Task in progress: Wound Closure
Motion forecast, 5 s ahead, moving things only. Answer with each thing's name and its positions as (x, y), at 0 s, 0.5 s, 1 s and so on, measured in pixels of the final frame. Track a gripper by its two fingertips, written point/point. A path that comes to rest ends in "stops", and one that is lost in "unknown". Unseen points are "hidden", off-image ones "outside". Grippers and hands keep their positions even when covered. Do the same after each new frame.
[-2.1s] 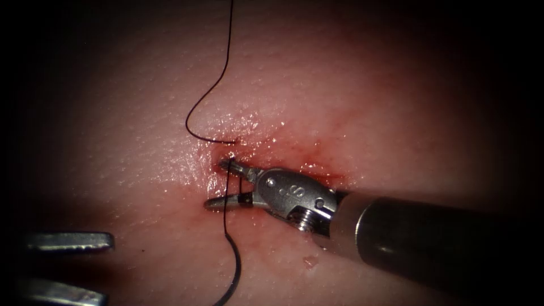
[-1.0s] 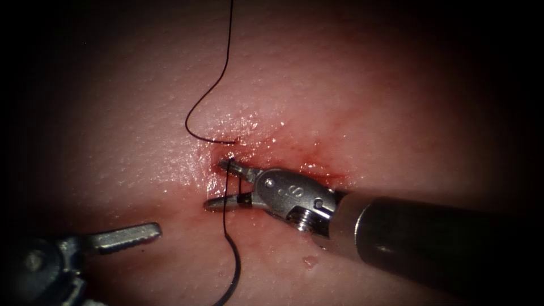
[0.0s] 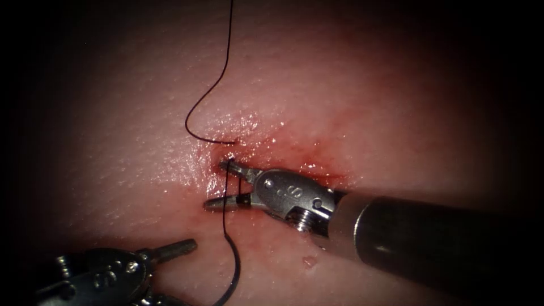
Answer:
curved suture needle: (235, 273) (235, 273) (246, 275) (223, 243) (164, 198) (126, 156) (91, 120) (60, 101) (62, 109) (66, 111) (74, 119)
black suture thread: (218, 125) (218, 125) (220, 125) (222, 120) (213, 116) (207, 115) (200, 110) (191, 104) (191, 106) stops
left gripper: (196, 245)/(204, 305) (219, 266)/(218, 305) (235, 288)/(230, 305) (200, 260)/(203, 275) (142, 217)/(145, 234) (103, 181)/(107, 200) (66, 154)/(70, 174) (31, 146)/(34, 166) (33, 149)/(38, 170) (38, 152)/(43, 175) (47, 161)/(52, 185)
right gripper: (219, 164)/(204, 205) (219, 164)/(203, 205) (220, 165)/(203, 206) (220, 165)/(204, 207) (223, 178)/(210, 223) (235, 201)/(226, 250) (247, 206)/(238, 256) (251, 189)/(239, 237) (236, 186)/(223, 233) (232, 204)/(227, 221) (223, 253)/(219, 262)

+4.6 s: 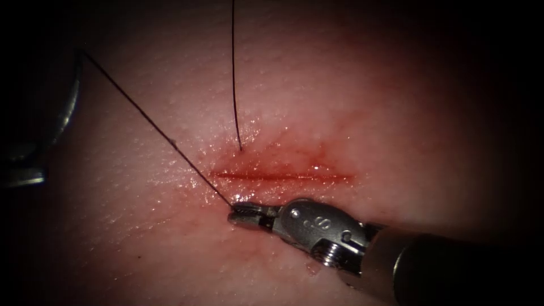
curved suture needle: (67, 111) (76, 121) (78, 124) (77, 123) (78, 122) (82, 127) (82, 127) (92, 132) (93, 141) (84, 133) (74, 116)
black suture thread: (192, 108) (196, 105) (198, 103) (197, 103) (197, 103) (198, 106) (202, 108) (208, 117) (209, 142) (203, 149) (192, 135)
left gripper: (39, 152)/(44, 176) (49, 164)/(55, 187) (52, 167)/(58, 191) (51, 165)/(57, 190) (52, 165)/(58, 190) (55, 171)/(61, 196) (55, 171)/(62, 195) (64, 174)/(71, 198) (67, 182)/(73, 207) (59, 174)/(65, 197) (48, 156)/(55, 178)
right gripper: (232, 208)/(229, 218) (221, 264)/(217, 273) (231, 249)/(223, 276) (247, 197)/(232, 247) (228, 189)/(216, 230) (218, 201)/(214, 209) (224, 214)/(220, 224) (217, 243)/(214, 252) outside outside (189, 279)/(189, 301)

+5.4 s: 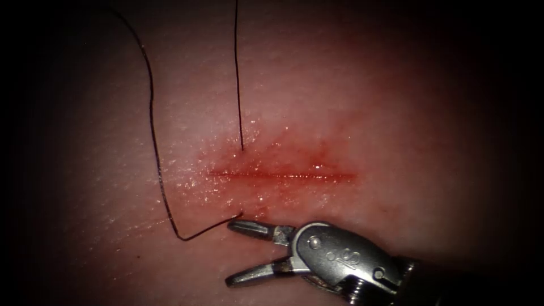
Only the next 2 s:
curved suture needle: hidden hidden hidden (39, 67) (63, 60)
black suture thread: (180, 115) (179, 115) (190, 115) (200, 120) (204, 141)
left gripper: outside outside outside (19, 107)/(25, 125) (44, 95)/(51, 113)
right gripper: (229, 224)/(226, 282) (219, 197)/(220, 249) (219, 209)/(219, 238) (220, 235)/(219, 244) (216, 286)/(215, 288)

